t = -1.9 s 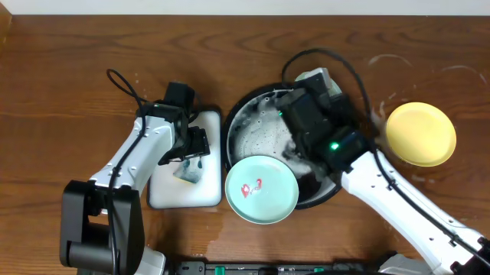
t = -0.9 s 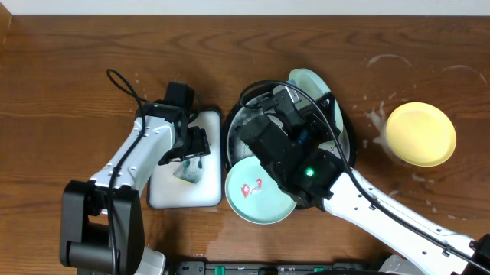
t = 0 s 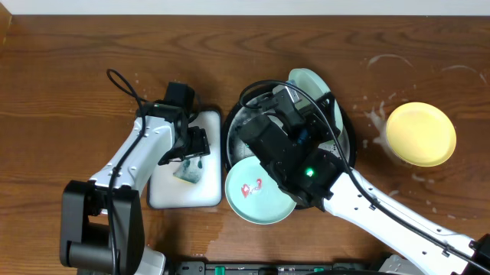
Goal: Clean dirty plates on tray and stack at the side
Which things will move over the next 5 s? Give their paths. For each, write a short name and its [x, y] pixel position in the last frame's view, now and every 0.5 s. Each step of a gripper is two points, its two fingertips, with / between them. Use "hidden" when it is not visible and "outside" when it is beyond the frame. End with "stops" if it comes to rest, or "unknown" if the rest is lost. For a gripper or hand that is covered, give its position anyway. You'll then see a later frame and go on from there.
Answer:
plain mint green plate: [316, 103] [316, 103] [324, 105] [347, 110] [384, 121] [420, 131] stops
mint green plate: [262, 189] [262, 189] [262, 189] [262, 189] [262, 189] [262, 189] [262, 189] [277, 166] [287, 158] [295, 157] [298, 150]
robot's right gripper: [331, 95]/[331, 95] [330, 95]/[330, 95] [328, 96]/[328, 96] [412, 105]/[412, 105] [459, 144]/[464, 150] [366, 119]/[382, 124] [289, 190]/[302, 186] [309, 156]/[309, 156] [318, 146]/[329, 143] [321, 160]/[333, 161] [330, 143]/[330, 143]

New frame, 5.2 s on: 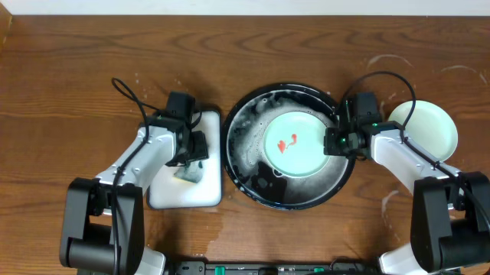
mint green plate: [298, 144] [298, 145] [298, 145] [298, 145] [298, 145] [297, 146] [292, 150] [291, 152] [291, 152] [291, 152] [289, 149]
green and yellow sponge: [189, 169] [192, 167] [192, 167] [188, 169] [188, 171] [226, 131] [293, 153] [278, 152] [283, 152] [287, 163] [274, 150]
rectangular tray of white foam: [185, 158] [185, 158] [185, 158] [181, 159] [181, 160] [179, 168] stops
robot's left gripper: [182, 156]/[202, 152] [184, 154]/[203, 152] [189, 166]/[202, 165] [185, 154]/[199, 152] [194, 160]/[196, 160] [224, 118]/[226, 118] [300, 140]/[302, 139] [270, 138]/[272, 138] [294, 136]/[296, 136] [295, 158]/[297, 158] [270, 131]/[272, 131]

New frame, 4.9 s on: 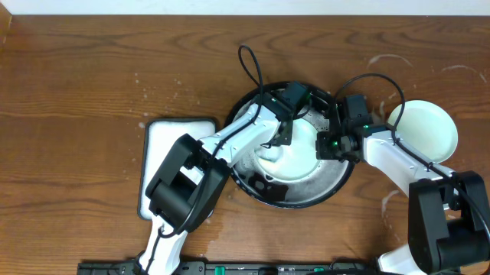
mint green plate: [288, 150] [291, 144] [292, 144] [292, 147] [292, 147] [302, 141] [312, 125] [315, 126] [317, 127] [320, 127] [322, 124]
green and yellow sponge: [270, 150] [291, 150] [282, 142] [255, 134] [185, 150] [182, 170] stops
round black basin: [289, 144] [294, 139] stops
robot's left gripper: [268, 134]/[269, 134] [299, 129]/[301, 129] [272, 126]/[274, 126] [253, 108]/[255, 108] [183, 136]/[185, 135] [165, 156]/[193, 148] stops
robot's right gripper: [322, 148]/[322, 148] [327, 146]/[327, 146] [326, 146]/[326, 146] [326, 147]/[326, 147] [327, 147]/[327, 147] [336, 130]/[336, 130] [346, 114]/[346, 114] [329, 118]/[329, 118] [335, 116]/[335, 116] [337, 113]/[337, 113] [341, 112]/[341, 112]

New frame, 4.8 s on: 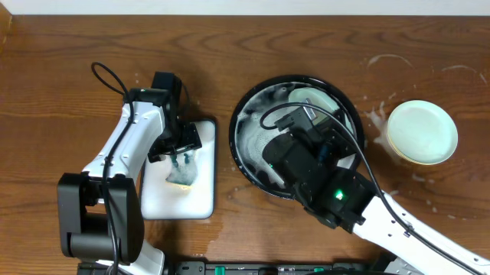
mint green plate: [322, 125] [323, 124] [323, 124] [374, 111] [425, 121] [422, 131] stops
robot's left gripper: [165, 156]/[193, 148] [165, 156]/[193, 148] [165, 156]/[193, 148] [165, 156]/[193, 148] [165, 156]/[193, 148] [165, 156]/[193, 148] [165, 156]/[193, 148] [165, 156]/[193, 148] [165, 156]/[193, 148] [165, 156]/[193, 148] [147, 133]/[179, 122]
robot's right gripper: [340, 112]/[340, 112] [340, 112]/[340, 112] [340, 111]/[340, 111] [399, 114]/[399, 114] [469, 144]/[472, 149] [389, 108]/[412, 112] [361, 143]/[402, 136] [341, 174]/[383, 155] [336, 168]/[376, 151] stops

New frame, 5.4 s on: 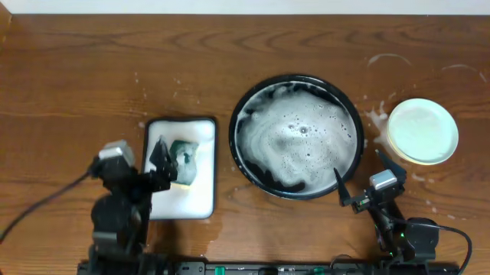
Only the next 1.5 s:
robot's left gripper: [127, 143]/[160, 135] [133, 158]/[162, 150] stops

